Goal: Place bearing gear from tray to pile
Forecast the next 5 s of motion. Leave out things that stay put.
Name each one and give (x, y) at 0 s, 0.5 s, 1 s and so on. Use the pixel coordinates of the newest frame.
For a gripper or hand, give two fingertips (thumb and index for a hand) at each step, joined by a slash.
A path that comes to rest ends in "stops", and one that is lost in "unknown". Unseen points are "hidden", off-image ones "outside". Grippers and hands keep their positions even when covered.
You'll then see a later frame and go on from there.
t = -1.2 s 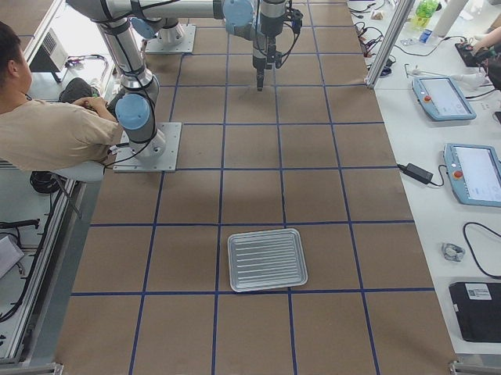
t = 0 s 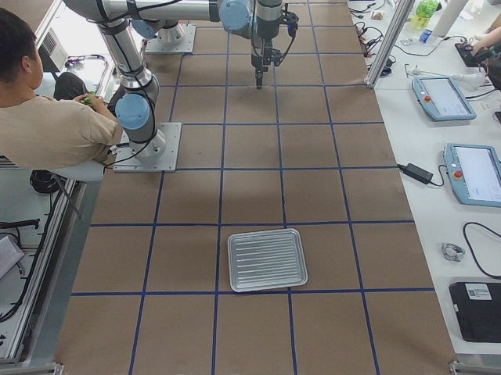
hand on the left: (85, 102)/(74, 99) (55, 86)/(42, 77) (48, 87)/(36, 77) (50, 91)/(43, 83) (72, 98)/(75, 98) (81, 101)/(88, 104) stops
robot's left gripper: (258, 80)/(258, 89) (258, 81)/(258, 89) (258, 82)/(258, 88) (259, 81)/(259, 85) (255, 67)/(255, 70) (251, 43)/(250, 46) (253, 27)/(252, 29) (258, 25)/(257, 28) (259, 27)/(260, 29) (259, 27)/(259, 30) (259, 22)/(259, 30)

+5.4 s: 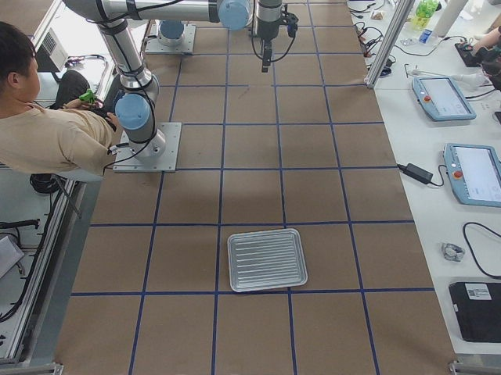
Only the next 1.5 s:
robot's left gripper: (259, 14)/(260, 23) outside/(261, 2) outside outside

